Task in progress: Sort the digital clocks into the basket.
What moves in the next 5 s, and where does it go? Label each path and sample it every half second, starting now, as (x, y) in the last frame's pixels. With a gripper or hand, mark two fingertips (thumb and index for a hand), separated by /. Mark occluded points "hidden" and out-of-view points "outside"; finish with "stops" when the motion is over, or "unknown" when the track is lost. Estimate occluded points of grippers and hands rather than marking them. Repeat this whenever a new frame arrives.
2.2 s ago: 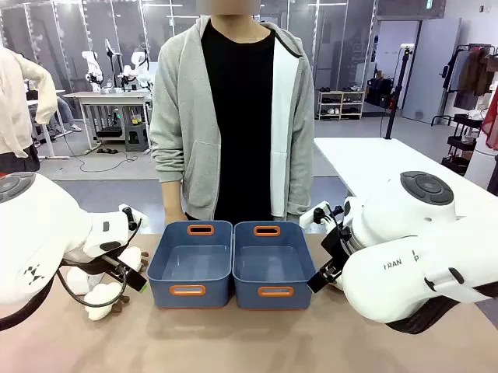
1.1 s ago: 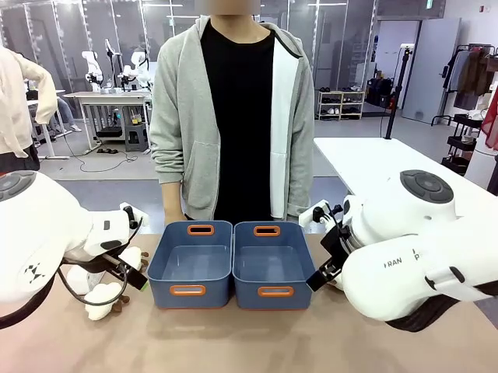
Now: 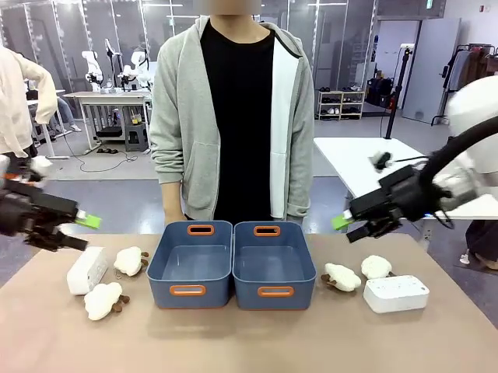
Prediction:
white plush sheep: (131, 261) (131, 261) (131, 261) (131, 261) (131, 261) (132, 262) (133, 260) (163, 262) (199, 265) stops
hand on the left: (188, 235)/(180, 246) (188, 235)/(180, 246) (188, 235)/(180, 246) (188, 235)/(180, 246) (181, 239)/(173, 251) (162, 252)/(153, 265) (148, 254)/(142, 271) (173, 253)/(166, 267) (205, 257)/(195, 263) (204, 225)/(201, 235) (204, 227)/(199, 238)
hand on the right: outside outside outside outside (295, 238)/(300, 247) (297, 235)/(301, 244) (297, 234)/(301, 243) (299, 233)/(302, 243) (301, 232)/(304, 242) (310, 230)/(314, 239) (306, 228)/(309, 237)
robot's left gripper: (93, 226)/(83, 246) outside outside outside stops
robot's right gripper: (351, 239)/(337, 224) (432, 239)/(431, 210) (471, 235)/(472, 204) (467, 237)/(468, 206) (467, 237)/(468, 206) (467, 237)/(468, 207) (467, 237)/(469, 207) (467, 237)/(469, 207) (467, 237)/(469, 207) (443, 214)/(435, 200) (404, 235)/(403, 252)

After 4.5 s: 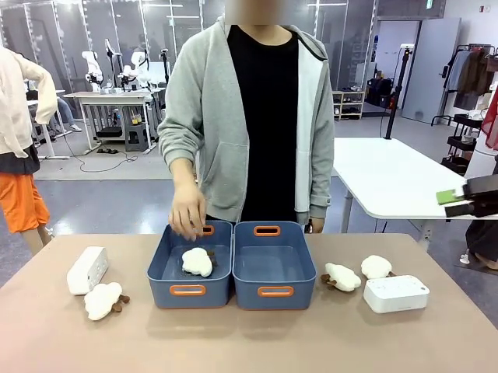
white digital clock: (396, 294) (396, 294) (396, 294) (396, 294) (396, 294) (397, 293) (402, 288) (446, 259) (474, 234) (474, 224) (442, 217)
white plush sheep: (341, 277) (341, 277) (341, 277) (341, 277) (341, 277) (341, 277) (341, 277) (343, 269) (275, 249) (197, 247) (198, 253)
hand on the left: (204, 225)/(201, 235) (204, 227)/(199, 238) (204, 230)/(198, 241) (210, 231)/(203, 242) (227, 230)/(219, 241) (233, 228)/(225, 239) (232, 224)/(224, 234) (227, 219)/(220, 228) (218, 216)/(211, 224) (208, 215)/(200, 223) (197, 225)/(190, 234)
hand on the right: (310, 230)/(314, 239) (306, 228)/(309, 237) (301, 226)/(304, 234) (303, 227)/(306, 234) (316, 229)/(319, 236) (321, 222)/(321, 230) (320, 243)/(324, 255) (326, 255)/(336, 273) (267, 237)/(276, 253) (191, 238)/(192, 248) (218, 218)/(218, 226)
robot's right gripper: (443, 214)/(435, 200) (404, 235)/(403, 252) (407, 265)/(430, 296) (393, 267)/(413, 298) (380, 272)/(397, 301) (381, 294)/(388, 306) (381, 289)/(388, 302) (428, 252)/(445, 274) (464, 218)/(479, 234) (452, 211)/(464, 226) (430, 204)/(439, 219)

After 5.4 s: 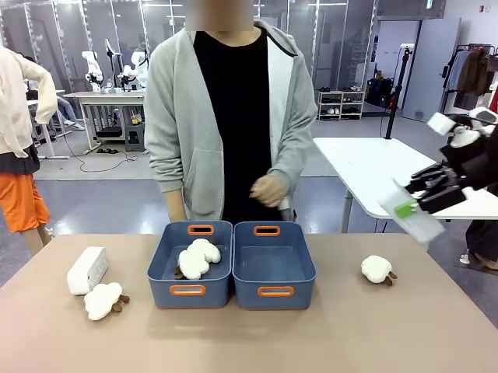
white digital clock: (410, 211) (337, 222) (277, 236) (272, 261) (274, 277) stops
white plush sheep: (105, 301) (105, 301) (105, 301) (105, 301) (105, 301) (105, 301) (105, 301) (105, 301) (108, 299) (115, 295) (137, 260)
hand on the left: (189, 235)/(182, 246) (187, 237)/(180, 248) (188, 238)/(181, 249) (206, 232)/(199, 243) (226, 224)/(218, 234) (225, 220)/(217, 230) (208, 222)/(200, 232) (171, 228)/(163, 241) (138, 250)/(130, 267) (136, 283)/(124, 306) (149, 250)/(142, 264)
hand on the right: (252, 190)/(251, 197) outside outside outside outside outside outside outside outside (279, 229)/(282, 239) (283, 235)/(286, 245)
robot's right gripper: (394, 199)/(397, 213) (322, 204)/(316, 219) (272, 226)/(262, 242) (268, 256)/(260, 274) (270, 260)/(263, 282) (272, 251)/(264, 272) (271, 256)/(264, 278) (271, 254)/(264, 276) (303, 223)/(295, 238) (392, 229)/(389, 215) (470, 251)/(471, 220)

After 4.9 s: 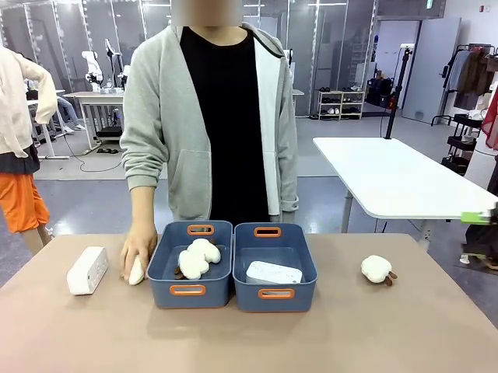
white digital clock: (87, 270) (87, 270) (87, 270) (87, 270) (87, 270) (87, 270) (87, 270) (88, 271) (88, 271) (94, 239) (93, 196)
white plush sheep: (138, 268) (135, 227) (197, 255) (205, 265) stops
white plush sheep: (377, 269) (377, 269) (377, 269) (377, 269) (377, 269) (377, 269) (377, 269) (377, 269) (377, 269) (335, 242) (221, 213)
hand on the left: (152, 257)/(145, 273) (140, 221)/(130, 228) (207, 244)/(195, 250) (224, 245)/(220, 258) (218, 203)/(218, 213) (189, 226)/(182, 235) (203, 229)/(195, 240) (214, 224)/(207, 234) (226, 219)/(219, 228) (216, 216)/(210, 223) (201, 215)/(195, 222)
hand on the right: (283, 235)/(286, 245) outside (302, 235)/(305, 245) (307, 228)/(310, 235) (310, 228)/(315, 234) (298, 225)/(302, 233) (302, 227)/(307, 235) (327, 236)/(339, 242) (352, 244)/(372, 249) (320, 231)/(344, 248) (222, 199)/(223, 222)
robot's left gripper: outside outside outside outside (68, 221)/(36, 224) (91, 255)/(60, 254) (90, 274)/(59, 270) (93, 269)/(82, 269) (93, 273)/(85, 273) (105, 247)/(90, 249) (104, 191)/(95, 200)

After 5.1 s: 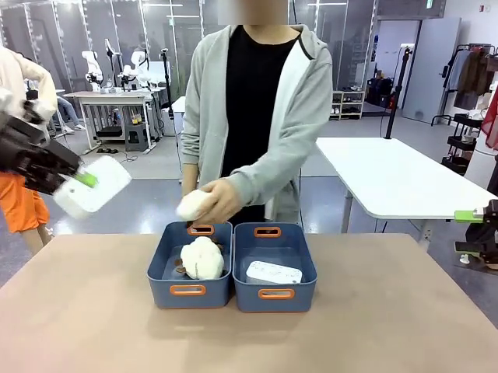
white digital clock: (93, 187) hidden hidden (80, 150) (215, 202) (252, 211) (257, 235) (262, 249) (271, 252) (277, 254) (277, 254)
white plush sheep: (195, 207) (182, 260) (180, 271) stops
hand on the left: (198, 215)/(191, 222) (189, 217)/(182, 225) (205, 221)/(198, 231) (230, 225)/(223, 235) outside (195, 230)/(187, 241) outside outside outside outside (198, 227)/(190, 237)
hand on the right: (199, 191)/(194, 216) (190, 224)/(187, 244) (284, 218)/(284, 227) (316, 211)/(317, 217) (304, 213)/(305, 220) (305, 216)/(306, 224) (306, 225)/(307, 233) (315, 231)/(318, 238) (317, 234)/(321, 242) (308, 238)/(312, 247) outside
robot's left gripper: (87, 178)/(79, 189) outside outside (88, 147)/(82, 160) (225, 202)/(213, 209) (262, 209)/(250, 217) (263, 235)/(251, 242) (268, 233)/(248, 247) (268, 226)/(248, 242) (266, 197)/(247, 220) (226, 170)/(218, 205)

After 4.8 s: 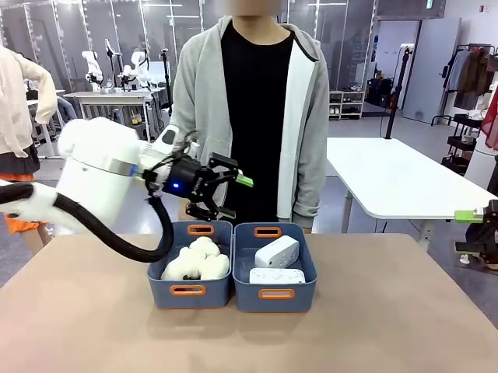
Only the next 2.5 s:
robot's left gripper: (250, 184)/(235, 213) (155, 160)/(156, 200) outside/(15, 238) outside outside outside

